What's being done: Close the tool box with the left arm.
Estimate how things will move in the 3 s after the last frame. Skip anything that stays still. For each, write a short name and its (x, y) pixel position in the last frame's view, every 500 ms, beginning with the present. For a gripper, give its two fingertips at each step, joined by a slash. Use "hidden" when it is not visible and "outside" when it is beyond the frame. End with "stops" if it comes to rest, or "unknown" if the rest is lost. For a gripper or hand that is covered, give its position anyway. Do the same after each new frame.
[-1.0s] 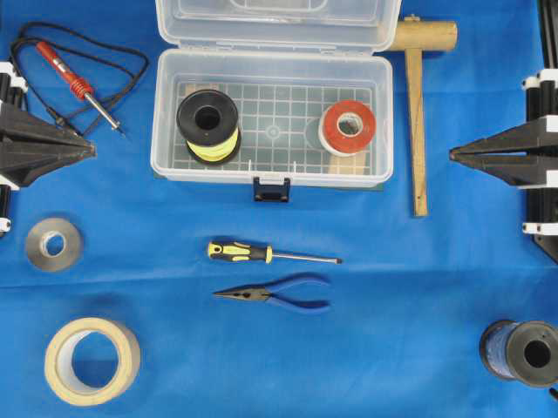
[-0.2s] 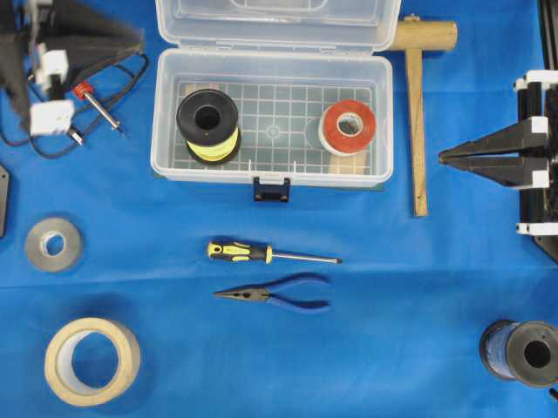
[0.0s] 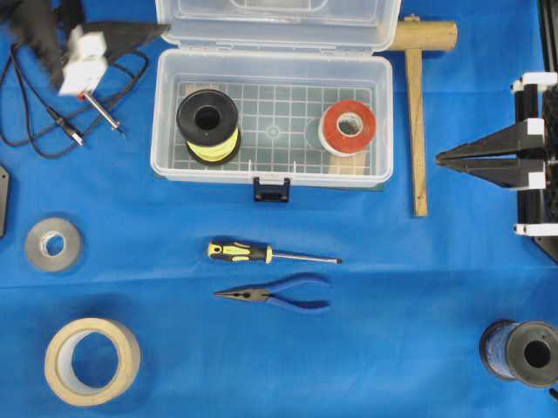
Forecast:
clear plastic tool box lid: (278, 21) (278, 21) (278, 21) (282, 20) (286, 19) (283, 54) (277, 91)
robot's left gripper: outside/(172, 25) outside outside outside outside/(230, 18) (210, 69)/(206, 139) (204, 141)/(185, 213)
robot's right gripper: (475, 145)/(474, 133) (463, 152)/(462, 140) (456, 150)/(456, 138) (453, 147)/(452, 135) stops

